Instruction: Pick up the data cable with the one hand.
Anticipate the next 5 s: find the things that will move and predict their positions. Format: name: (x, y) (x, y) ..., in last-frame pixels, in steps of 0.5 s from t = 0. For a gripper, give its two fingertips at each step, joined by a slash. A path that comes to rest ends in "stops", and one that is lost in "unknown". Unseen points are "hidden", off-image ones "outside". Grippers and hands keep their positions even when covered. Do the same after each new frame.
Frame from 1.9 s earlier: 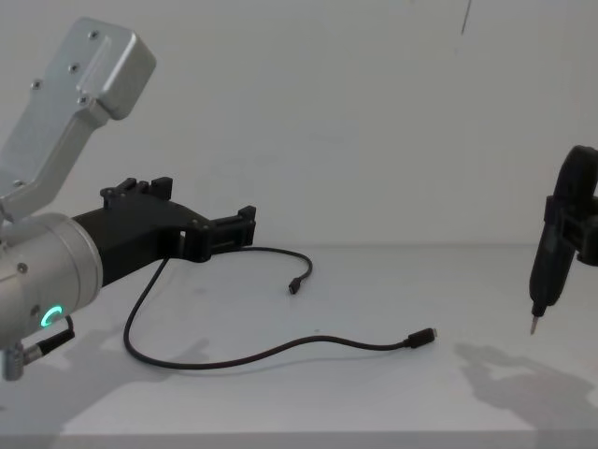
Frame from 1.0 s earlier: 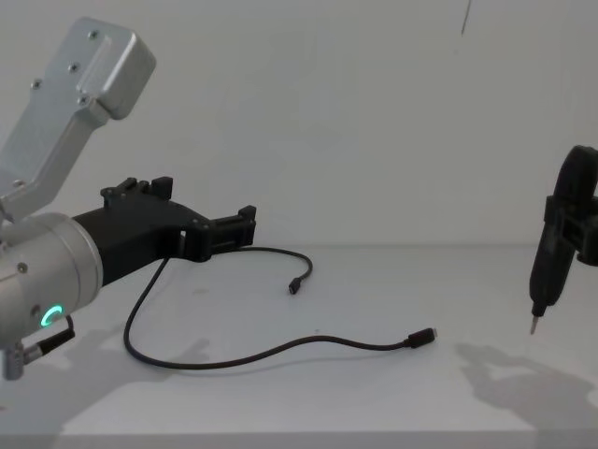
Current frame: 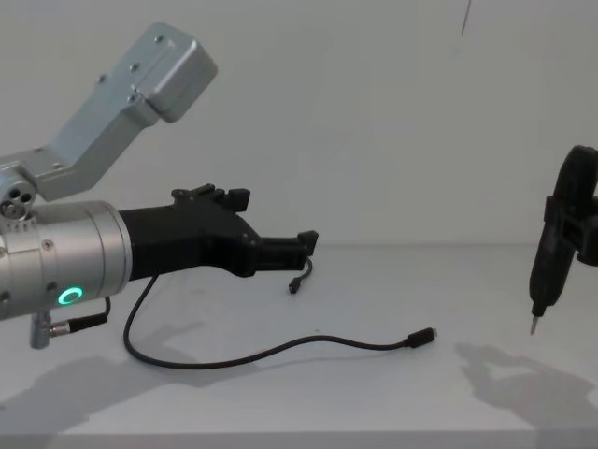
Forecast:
black data cable: (249, 320) (249, 320) (249, 320) (249, 320) (249, 320) (249, 320) (248, 319) (244, 316) (240, 308) (235, 292) (234, 288)
left gripper: (242, 198)/(311, 240) (232, 219)/(293, 259) (252, 241)/(308, 282) (269, 263)/(320, 305) (281, 285)/(329, 328) (295, 303)/(336, 344) (310, 314)/(337, 345) (316, 322)/(329, 337) (316, 312)/(320, 319) (308, 276)/(313, 283) (307, 262)/(313, 270)

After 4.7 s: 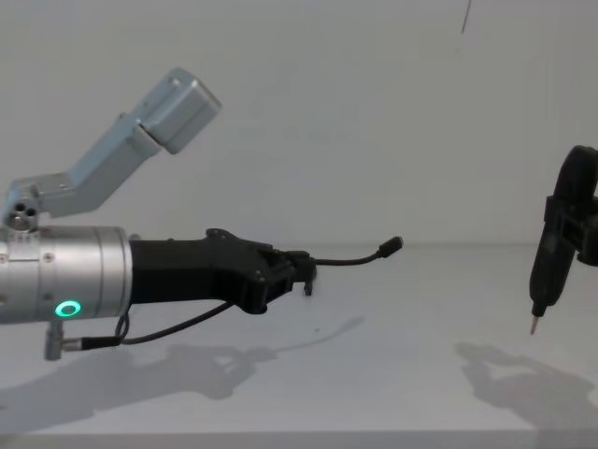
black data cable: (234, 285) (235, 290) (236, 295) (237, 299) stops
black test pen: (562, 232) (562, 232) (562, 231) (562, 227) (555, 198) (541, 169) (524, 157) (508, 141) (491, 131) (478, 129) (481, 131)
left gripper: (305, 261)/(310, 268) (309, 263)/(314, 271) (313, 265)/(318, 274) (316, 267)/(322, 276) stops
right gripper: (552, 212)/(575, 210) (553, 212)/(575, 209) (553, 212)/(575, 209) (553, 207)/(576, 205) (547, 178)/(570, 176) (534, 146)/(556, 147) (518, 132)/(539, 134) (503, 115)/(524, 118) (486, 104)/(507, 108) (473, 103)/(493, 107) (475, 105)/(496, 109)

